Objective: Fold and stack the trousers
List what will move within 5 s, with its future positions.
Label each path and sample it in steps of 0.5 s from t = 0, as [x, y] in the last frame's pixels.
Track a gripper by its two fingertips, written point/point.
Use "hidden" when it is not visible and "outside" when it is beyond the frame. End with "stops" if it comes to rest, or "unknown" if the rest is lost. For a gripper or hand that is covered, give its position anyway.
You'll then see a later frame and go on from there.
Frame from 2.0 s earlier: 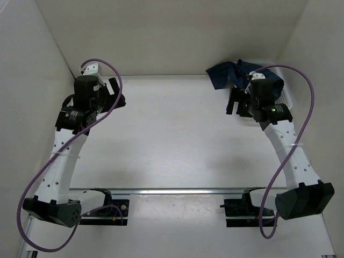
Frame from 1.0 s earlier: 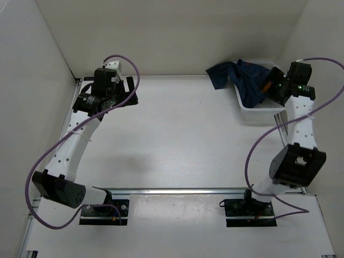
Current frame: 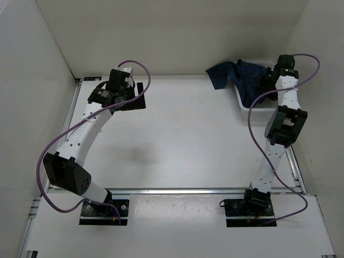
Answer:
dark blue denim trousers: [247, 82] [253, 78] [229, 104] [226, 119] [226, 119] [224, 116] [221, 107] [186, 90] [155, 117] [154, 124] [159, 132]
white plastic basket: [260, 90] [260, 90] [260, 90] [260, 90] [260, 90] [260, 90] [260, 90] [252, 90] stops
robot's left gripper: [126, 107]/[144, 105] [124, 108]/[143, 106] [114, 106]/[133, 103] [116, 123]/[134, 119] [159, 145]/[175, 146] [151, 134]/[168, 133] [173, 117]/[173, 117] [108, 41]/[108, 41] [135, 69]/[135, 69] [158, 72]/[176, 69] [105, 133]/[119, 121]
robot's right gripper: [256, 88]/[256, 88] [261, 47]/[261, 47] [198, 74]/[198, 74] [233, 115]/[243, 119] [233, 141]/[244, 152] [233, 135]/[246, 146] [234, 137]/[246, 147] [234, 134]/[247, 144] [209, 141]/[224, 145] [224, 134]/[240, 141] [223, 142]/[238, 150]

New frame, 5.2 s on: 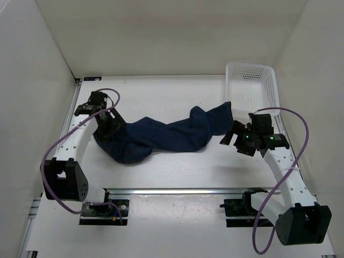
dark blue denim trousers: [160, 134] [186, 134] [216, 139] [214, 139] [168, 124] [135, 118] [156, 132] [156, 132] [156, 131] [158, 126] [154, 126]
robot's left gripper: [111, 139]/[124, 129] [166, 113]/[167, 113] [153, 118]/[166, 114] [181, 153]/[198, 152] [138, 103]/[139, 102] [186, 99]/[186, 99] [149, 103]/[149, 103] [120, 115]/[133, 106] [106, 121]/[116, 112] [105, 116]/[105, 116] [97, 99]/[97, 99]
robot's right gripper: [221, 142]/[237, 149] [228, 140]/[245, 148] [232, 134]/[250, 141] [224, 137]/[242, 143] [224, 135]/[242, 141] [230, 127]/[247, 134] [230, 142]/[242, 148] [211, 121]/[226, 129] [202, 121]/[204, 123] [211, 112]/[211, 112] [208, 104]/[218, 107]

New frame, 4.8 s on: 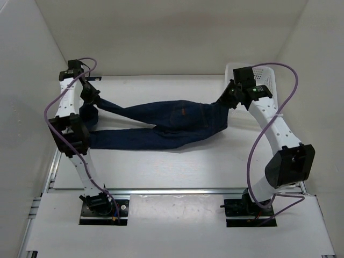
dark blue denim trousers: [159, 124] [150, 127] [150, 127] [150, 127] [150, 127] [150, 128] [159, 106] [170, 123] [175, 134] stops
white plastic basket: [251, 90] [251, 91] [252, 91] [261, 90] stops
robot's left gripper: [99, 103]/[99, 103] [93, 96]/[93, 96] [93, 96]/[93, 96] [96, 96]/[96, 96] [97, 99]/[97, 99] [95, 101]/[95, 101] [94, 75]/[94, 75] [94, 124]/[105, 114] [98, 135]/[98, 135] [101, 158]/[113, 145] [107, 153]/[107, 153]
robot's right gripper: [217, 101]/[219, 102] [224, 96]/[224, 96] [219, 102]/[219, 102] [235, 105]/[235, 105] [213, 98]/[230, 103] [192, 118]/[197, 119] [205, 73]/[205, 73] [231, 126]/[248, 135] [245, 140]/[245, 141] [224, 158]/[235, 171] [228, 156]/[229, 157]

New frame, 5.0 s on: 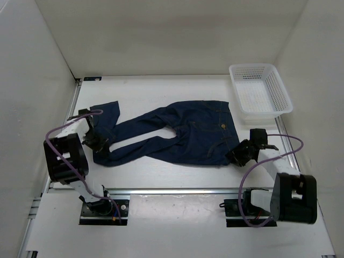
dark blue denim trousers: [175, 134] [169, 121] [174, 135] [175, 136] [174, 135] [169, 127] [171, 136] [172, 138] [174, 136] [171, 133] [171, 132]
robot's left gripper: [107, 154]/[108, 153] [91, 120]/[91, 120] [89, 115]/[92, 113] [90, 149]/[100, 137] [99, 138]/[99, 138] [72, 100]/[78, 94] [86, 117]/[86, 117] [94, 150]/[104, 139] [95, 146]/[95, 146] [83, 112]/[92, 102] [85, 132]/[90, 128]
robot's right gripper: [227, 155]/[230, 160] [238, 137]/[238, 137] [245, 152]/[245, 152] [246, 154]/[246, 154] [246, 154]/[246, 154] [249, 145]/[249, 145] [250, 152]/[250, 152] stops

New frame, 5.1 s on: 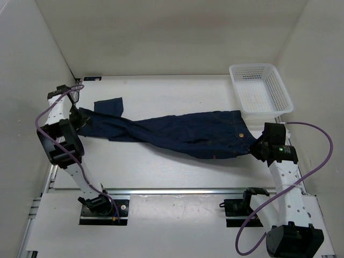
dark blue denim trousers: [171, 132] [171, 132] [171, 132] [172, 130] [178, 144] [172, 154] stops
robot's left gripper: [85, 136]/[91, 130] [87, 137]/[93, 131] [90, 134]/[90, 134] [80, 114]/[80, 114] [74, 134]/[74, 134] [71, 125]/[76, 119] [104, 119]/[115, 113] [94, 127]/[105, 120] [102, 126]/[108, 122] [92, 113]/[92, 113] [89, 101]/[89, 101]
robot's right gripper: [251, 151]/[251, 151] [250, 150]/[250, 150] [250, 150]/[250, 150] [255, 139]/[255, 139] [261, 153]/[266, 160] [266, 148]/[266, 148] [242, 136]/[247, 140] [239, 145]/[241, 148] [240, 146]/[241, 147] stops

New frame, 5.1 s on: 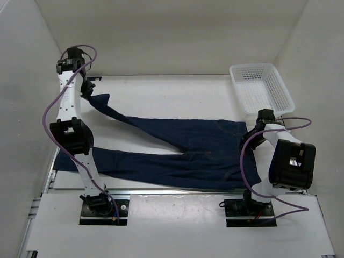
dark blue denim trousers: [171, 153] [164, 152] [162, 153] [162, 153] [162, 153] [162, 153] [163, 154] [164, 153] stops
robot's left gripper: [88, 97]/[88, 97] [77, 122]/[83, 117] [92, 127]/[96, 124] [111, 127]/[115, 126] [113, 130]/[117, 129] [119, 134]/[123, 133] [126, 130]/[130, 129] [137, 123]/[150, 121] [107, 124]/[120, 119] [111, 130]/[123, 125] [117, 117]/[128, 112]
robot's right gripper: [241, 146]/[242, 146] [244, 143]/[245, 143] [220, 131]/[225, 134] [228, 137]/[235, 144] [218, 123]/[223, 125] [212, 142]/[216, 144] [218, 149]/[223, 152] [220, 142]/[232, 148] [186, 135]/[199, 137] [199, 138]/[212, 142] [203, 130]/[216, 135]

